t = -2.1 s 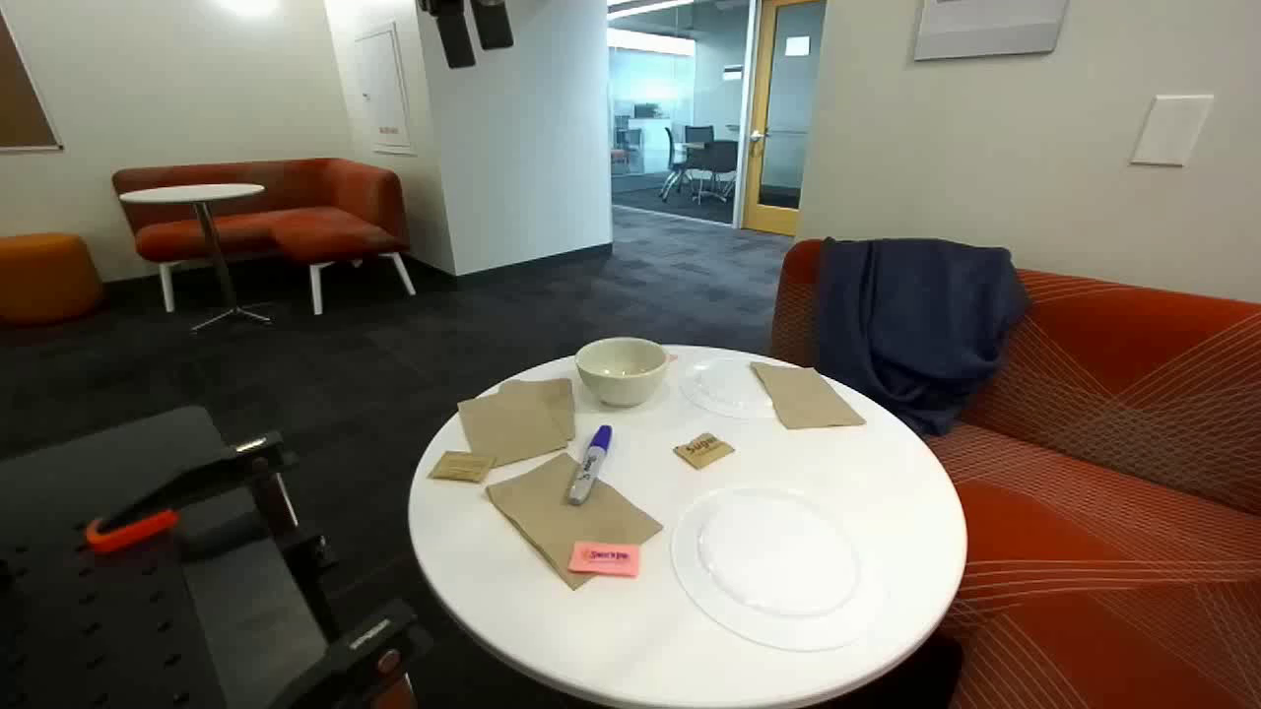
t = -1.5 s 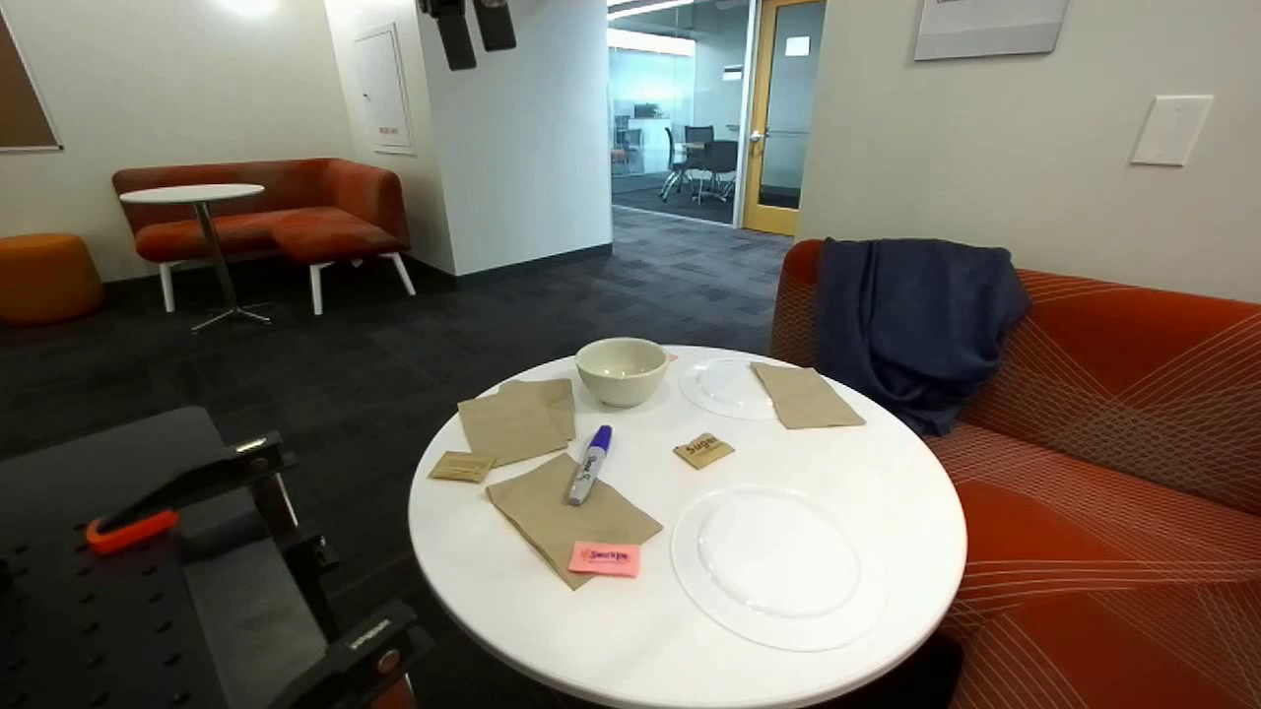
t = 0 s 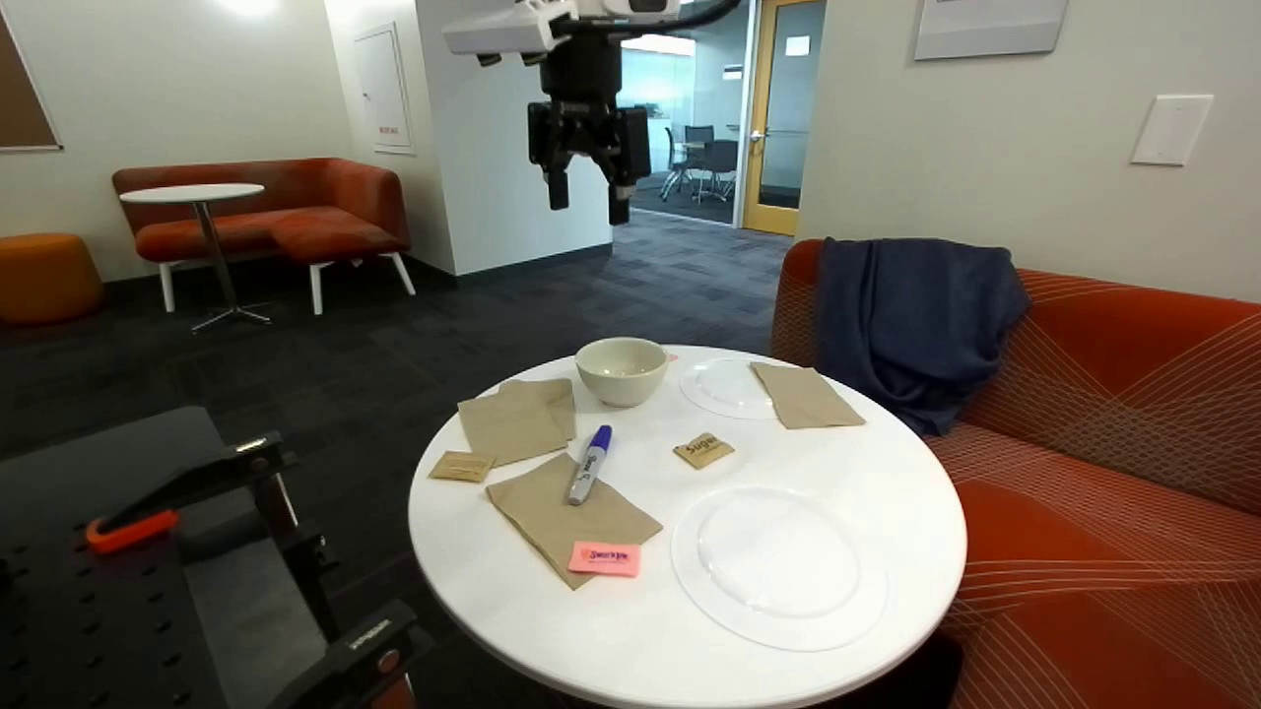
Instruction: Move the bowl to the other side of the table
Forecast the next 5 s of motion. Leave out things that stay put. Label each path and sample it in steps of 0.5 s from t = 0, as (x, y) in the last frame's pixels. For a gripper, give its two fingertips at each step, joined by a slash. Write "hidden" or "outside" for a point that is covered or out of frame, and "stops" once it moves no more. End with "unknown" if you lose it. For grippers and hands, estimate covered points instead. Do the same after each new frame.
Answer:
gripper: (618, 222)/(563, 209) (626, 272)/(572, 253) (638, 308)/(583, 287) (641, 341)/(587, 318) (640, 341)/(586, 318) (650, 353)/(598, 328) (666, 366)/(615, 340) (667, 383)/(619, 356) (663, 397)/(622, 372) (651, 394)/(637, 385) (649, 389)/(644, 386)

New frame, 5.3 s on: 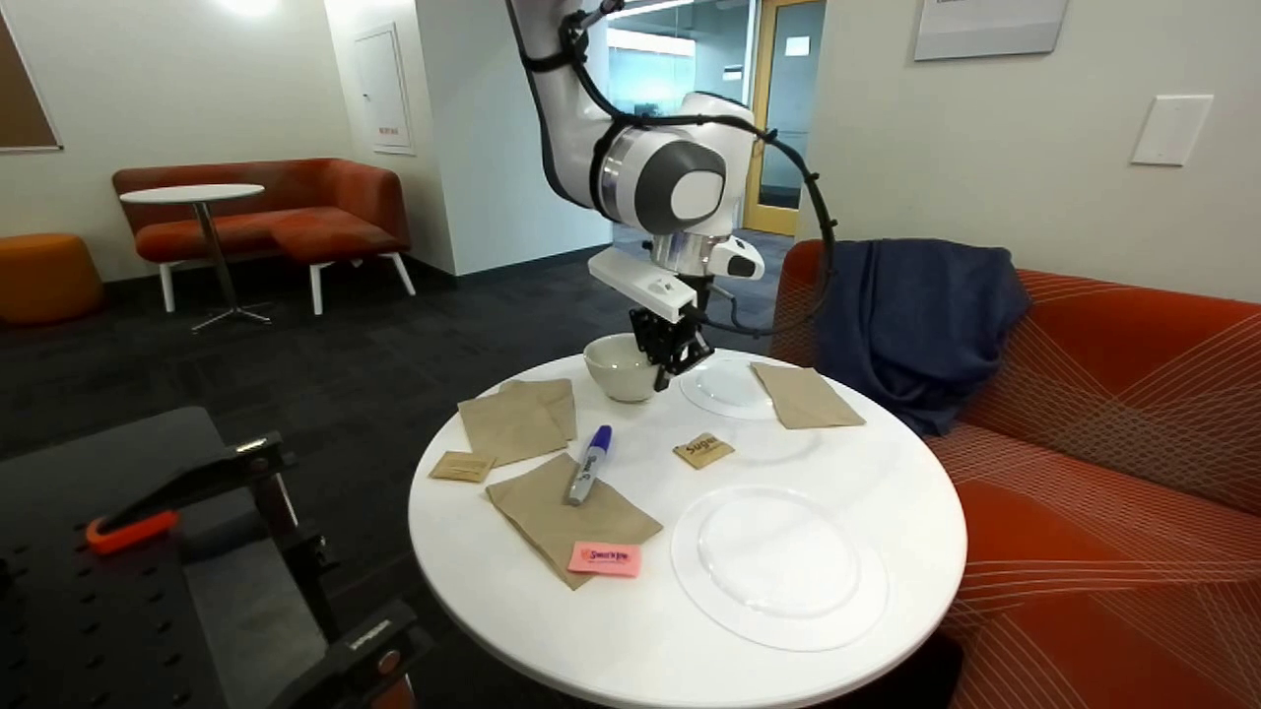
cream ceramic bowl: (628, 366) (668, 348) (725, 343) (776, 361) (802, 375) (816, 393) (824, 413) (831, 432) stops
gripper: (660, 390)/(655, 386) (705, 372)/(700, 368) (769, 368)/(763, 365) (828, 390)/(820, 385) (858, 405)/(849, 400) (873, 424)/(864, 420) (879, 448)/(870, 443) (887, 465)/(878, 460) (886, 468)/(876, 463) (902, 459)/(854, 435) (931, 454)/(848, 415)

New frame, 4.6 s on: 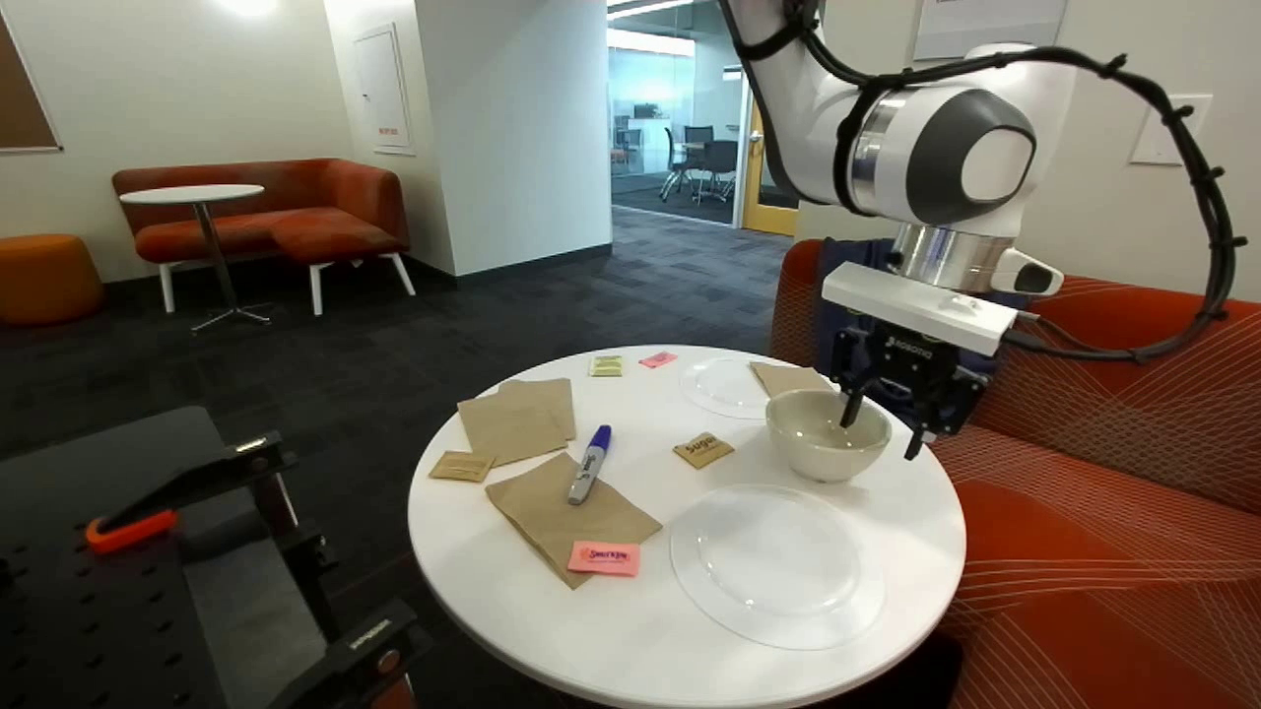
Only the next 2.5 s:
gripper: (908, 458)/(850, 430) (939, 450)/(853, 411) (976, 401)/(874, 370) (952, 347)/(842, 324) (897, 312)/(783, 290) (868, 304)/(752, 282)

